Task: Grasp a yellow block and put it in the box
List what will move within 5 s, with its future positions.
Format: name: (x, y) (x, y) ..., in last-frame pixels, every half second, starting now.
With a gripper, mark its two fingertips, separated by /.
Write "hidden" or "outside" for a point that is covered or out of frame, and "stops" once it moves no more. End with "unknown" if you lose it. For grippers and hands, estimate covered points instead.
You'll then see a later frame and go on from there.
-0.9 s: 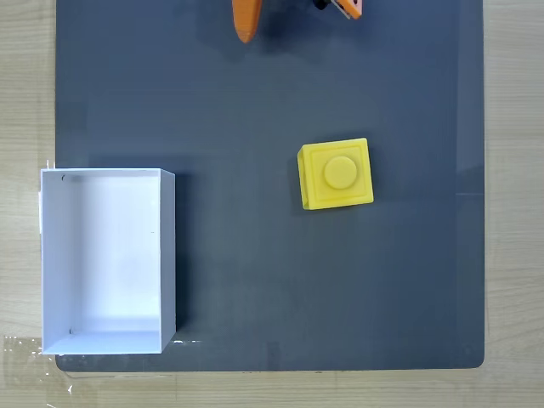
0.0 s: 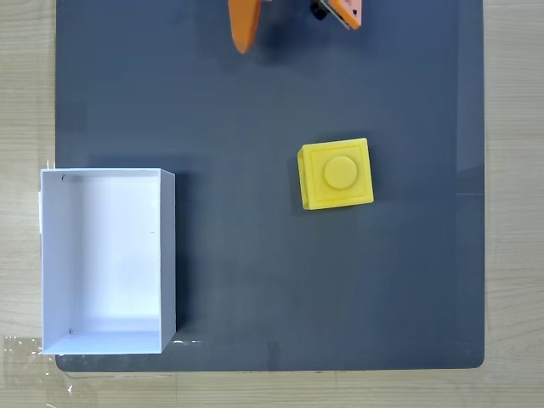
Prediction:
yellow block: (336, 174) (336, 174) (336, 174) (336, 174) (336, 173) (277, 246) (109, 279) (96, 285) (101, 283) (111, 298) (114, 302)
gripper: (243, 54)/(243, 56) (300, 107)/(301, 110) (310, 121)/(332, 196) (321, 134)/(349, 215) (323, 156)/(338, 196) (305, 215)/(319, 261) (102, 268)/(77, 318) (116, 269)/(100, 313) (115, 267)/(98, 315) (118, 260)/(94, 335) (150, 167)/(133, 200)

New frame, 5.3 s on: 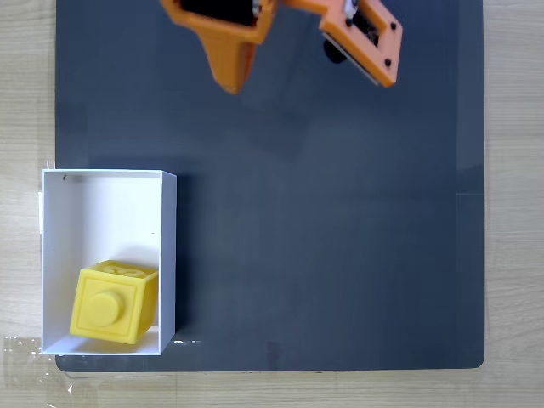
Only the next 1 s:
gripper: (239, 75)/(238, 79) (269, 43)/(269, 46) (275, 45)/(276, 47)

